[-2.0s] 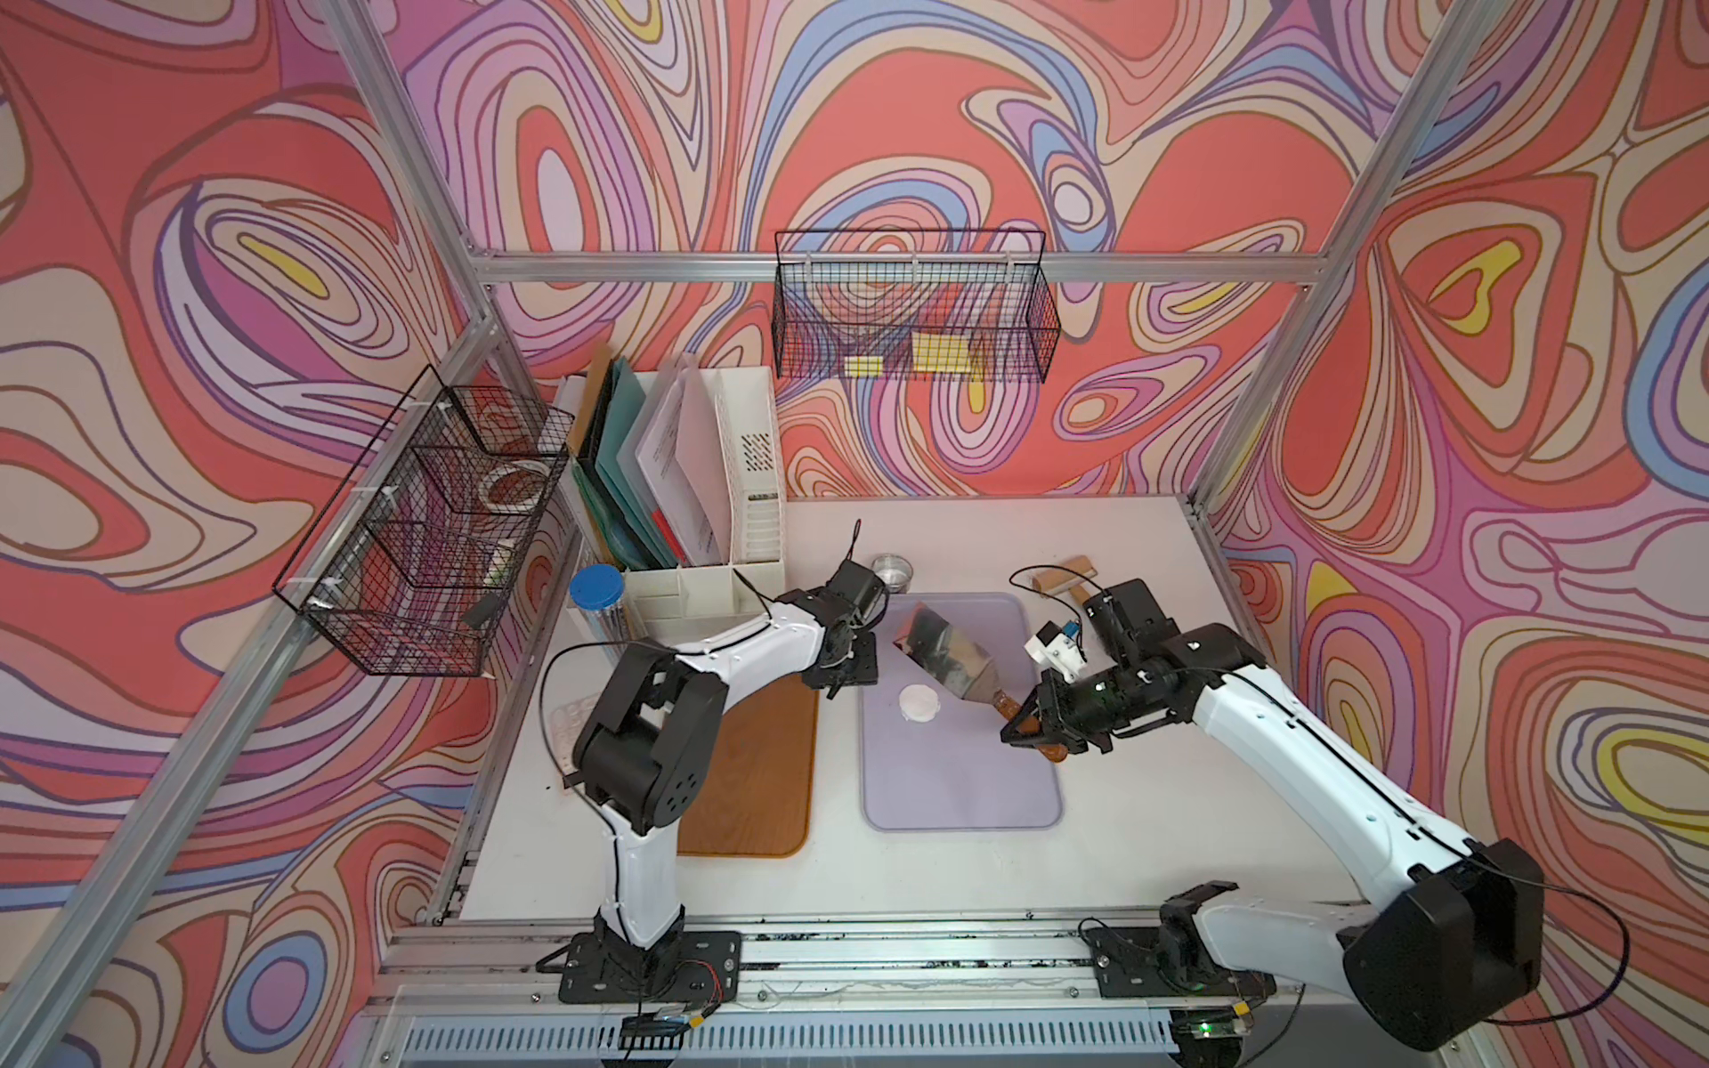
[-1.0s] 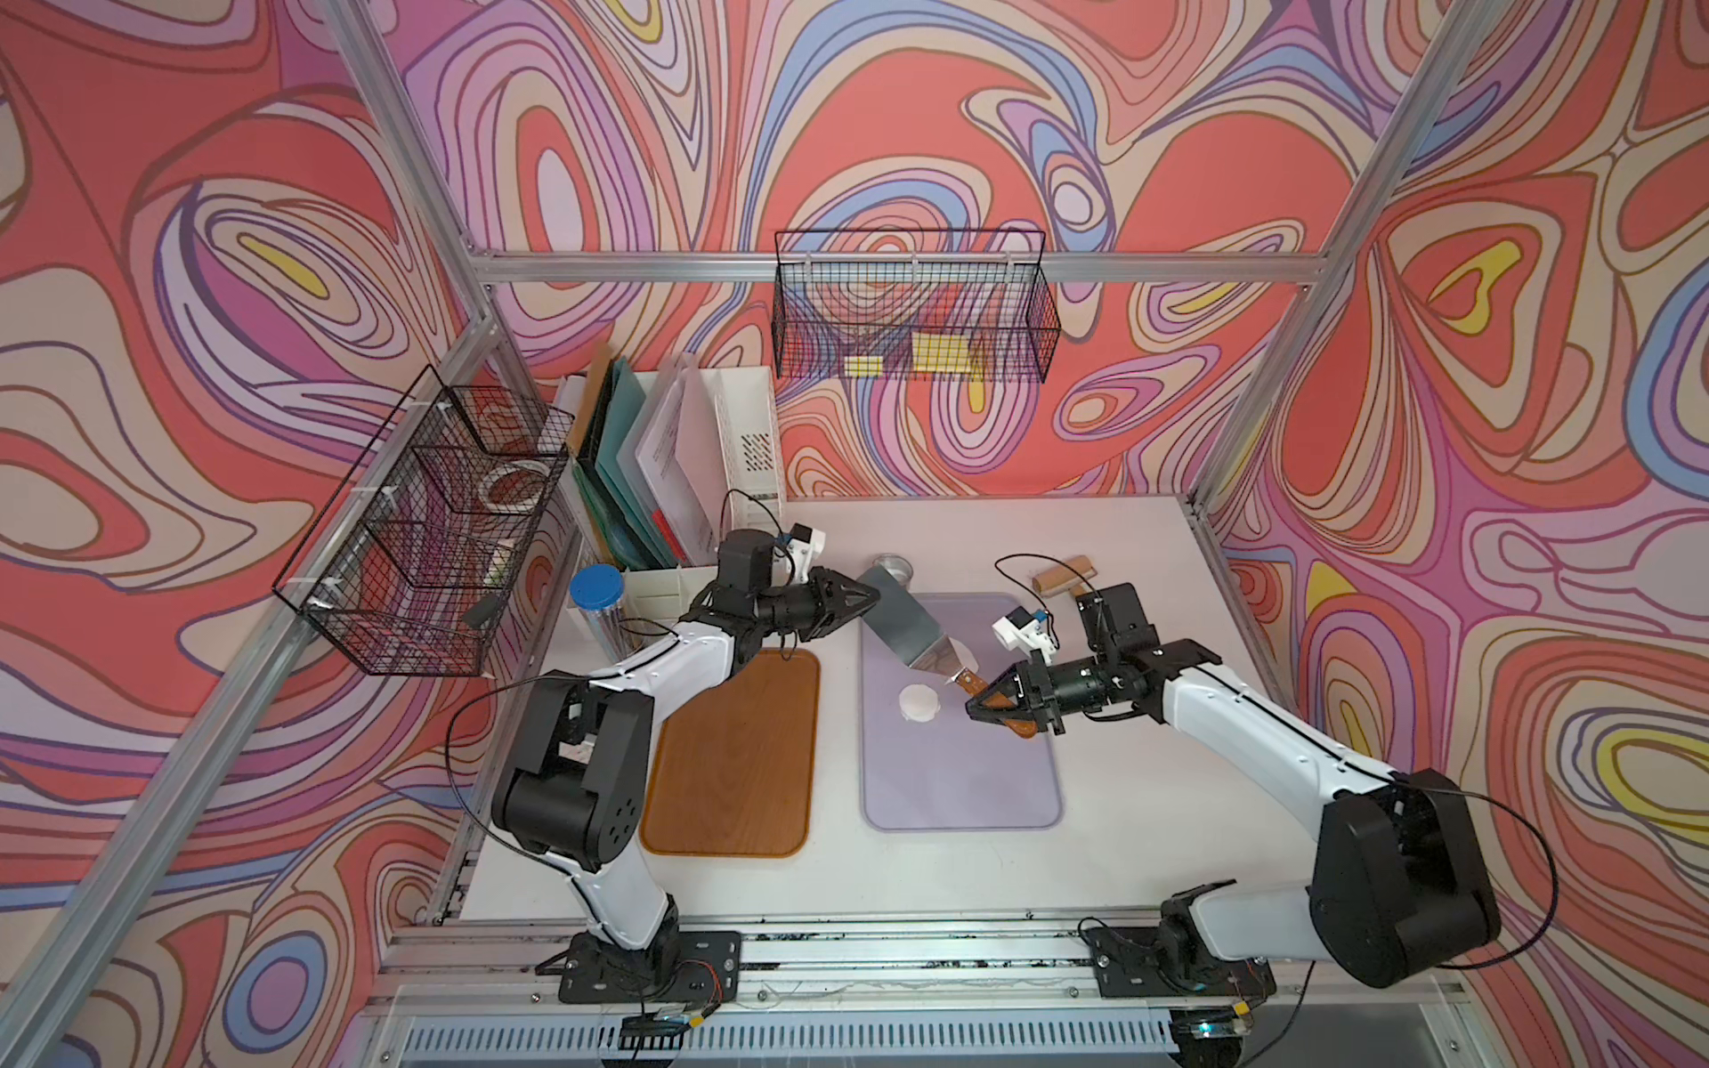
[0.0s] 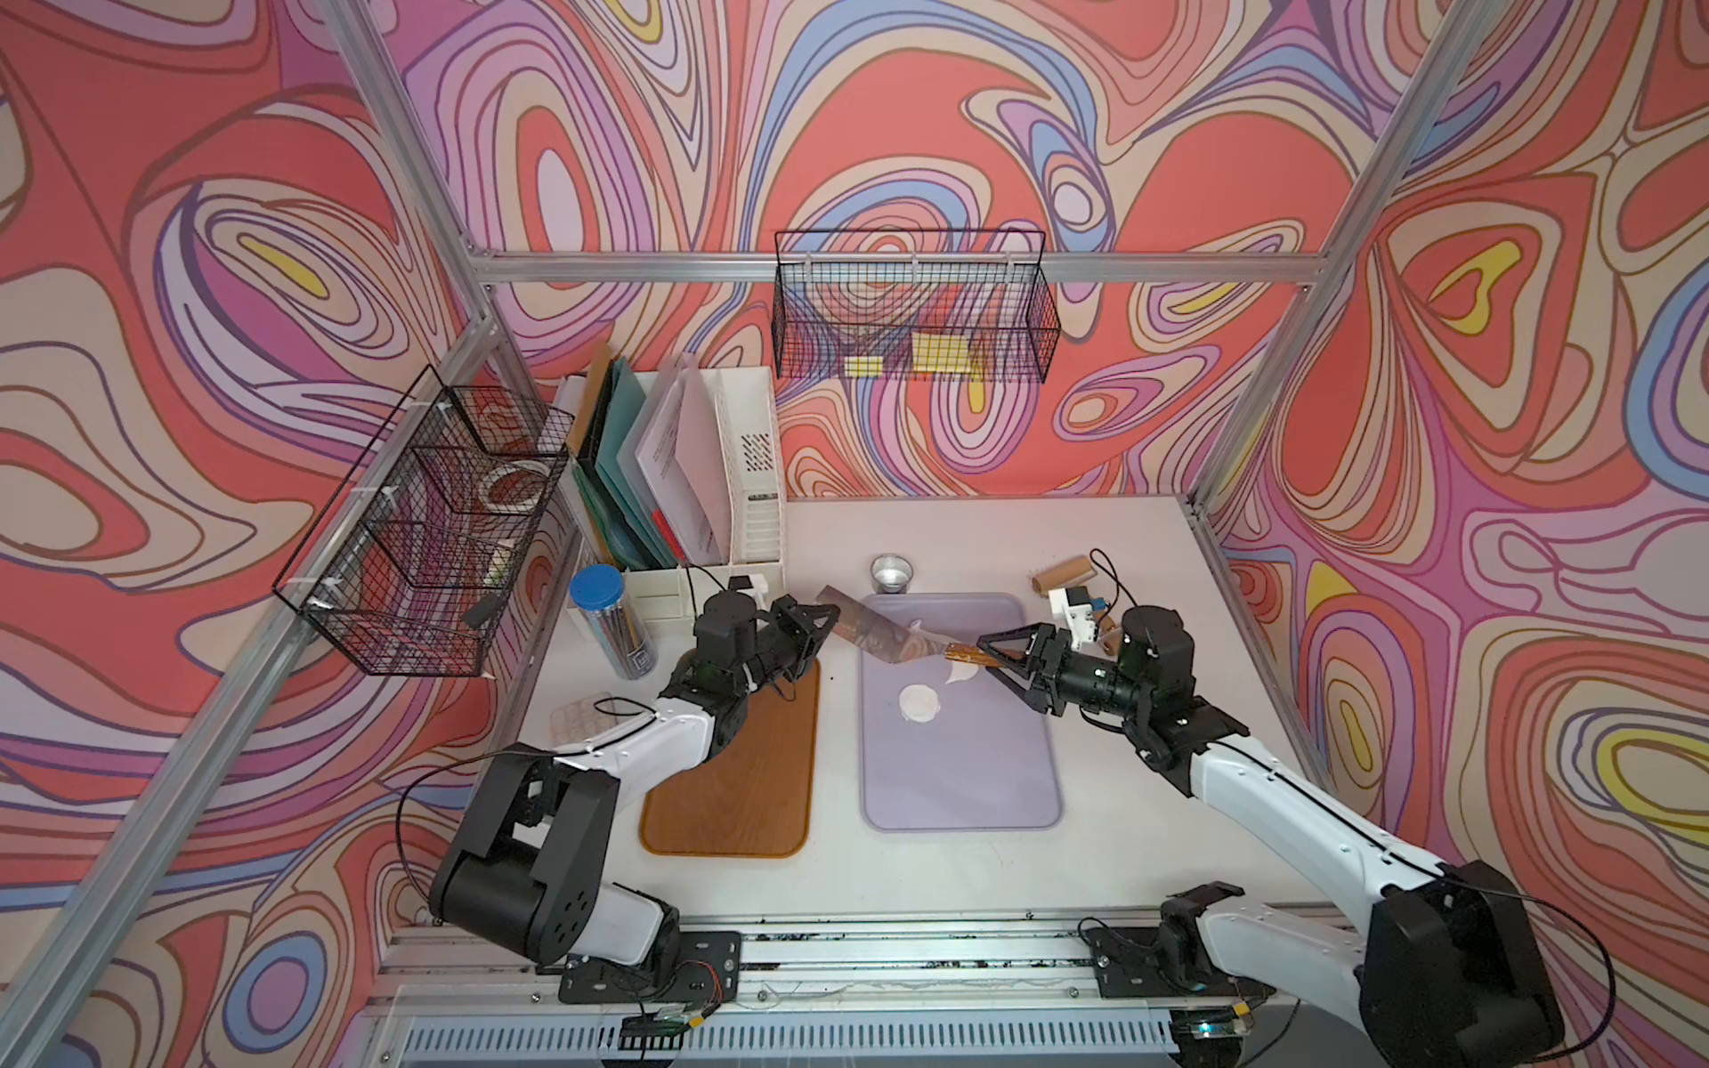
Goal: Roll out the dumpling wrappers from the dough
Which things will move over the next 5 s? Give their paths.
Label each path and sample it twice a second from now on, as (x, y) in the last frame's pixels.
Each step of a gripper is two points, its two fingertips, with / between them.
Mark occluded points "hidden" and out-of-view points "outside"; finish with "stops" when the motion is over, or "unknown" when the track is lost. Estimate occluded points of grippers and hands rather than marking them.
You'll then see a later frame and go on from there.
metal spatula with wooden handle: (900, 635) (905, 638) (910, 640) (988, 641) (1025, 705) (1009, 700) (1003, 699) (997, 697) (991, 695) stops
robot's left gripper: (837, 611)/(837, 609) (834, 606)/(835, 604) (834, 607)/(834, 605) (819, 642)/(842, 625) (850, 700)/(888, 696) (857, 709)/(896, 706) (865, 715)/(909, 707) stops
robot's right gripper: (979, 641)/(986, 664) (984, 629)/(988, 646) (986, 637)/(988, 647) (1064, 632)/(1068, 638) (1098, 679)/(1106, 684) (1080, 676)/(1086, 681) (1064, 677)/(1070, 683) (1052, 682)/(1058, 687) (1065, 672)/(1071, 677) (1046, 668)/(1052, 672) (1032, 675)/(1037, 680)

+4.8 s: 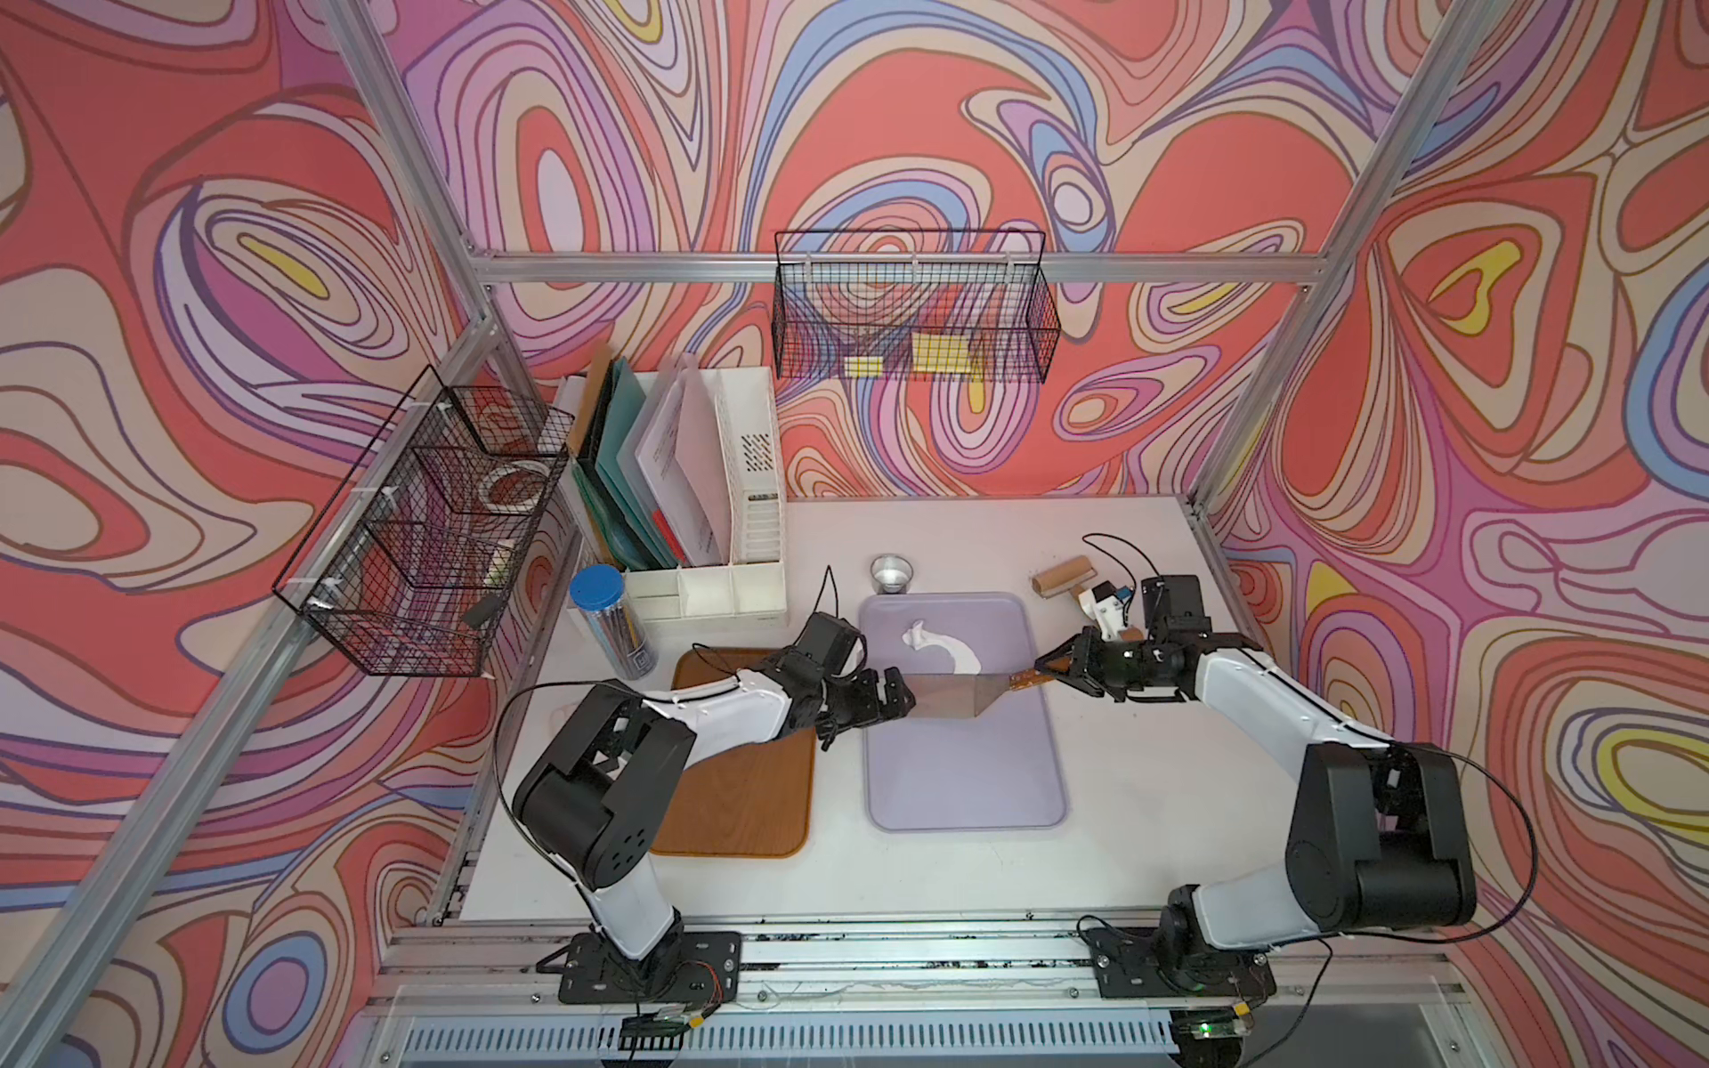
metal spatula with wooden handle: (980, 689) (976, 693) (967, 694) (958, 681) (924, 677) (871, 685) (817, 693) (811, 675) (803, 674) (884, 635) (989, 584)
round white dough wrapper: (897, 694) (895, 694) (891, 693) (886, 679) (856, 683) (809, 704) (762, 725) (766, 705) (752, 717) (747, 734) (745, 750)
robot's left gripper: (860, 717)/(914, 701) (861, 717)/(914, 701) (845, 695)/(900, 680) (787, 686)/(843, 665) (740, 685)/(796, 656) (682, 692)/(740, 656) (679, 700)/(737, 662) (677, 702)/(735, 665) (674, 703)/(732, 666) (672, 705)/(730, 666) (731, 700)/(794, 679)
robot's right gripper: (1036, 665)/(1042, 669) (1026, 677)/(1030, 682) (1028, 676)/(1032, 682) (1036, 674)/(1039, 679) (983, 648)/(986, 651) (882, 650)/(888, 651) (862, 656)/(869, 652) (857, 647)/(864, 640) (831, 674)/(838, 665) (837, 657)/(845, 648) (1025, 581)/(1033, 582)

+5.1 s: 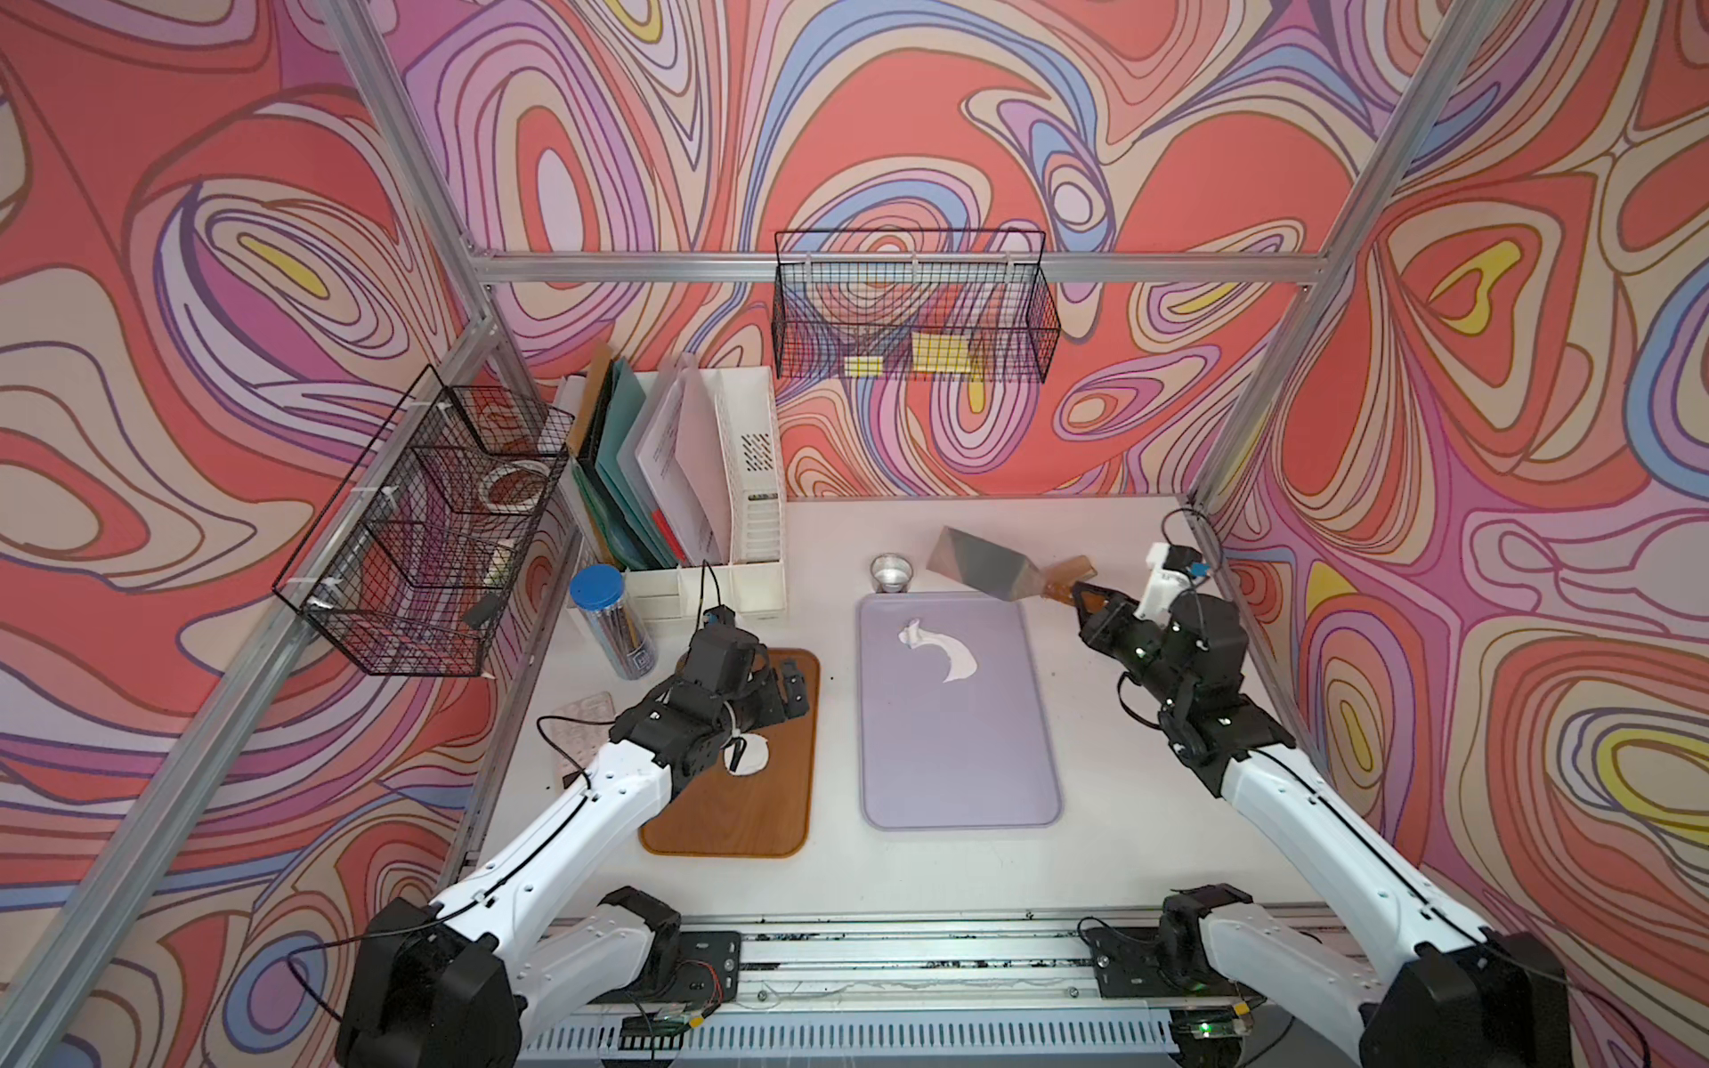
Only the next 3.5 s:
metal spatula with wooden handle: (1009, 574) (1083, 646) (1098, 672) stops
robot's left gripper: (737, 695)/(802, 677) (729, 687)/(795, 670) (727, 683)/(793, 666) (683, 652)/(751, 635) (668, 656)/(736, 659) (660, 650)/(724, 652) stops
robot's right gripper: (1076, 585)/(1083, 589) (1160, 677)/(1164, 686) (1173, 699)/(1195, 744) (1186, 614)/(1246, 661) (1092, 626)/(1156, 635) (1076, 611)/(1138, 614) stops

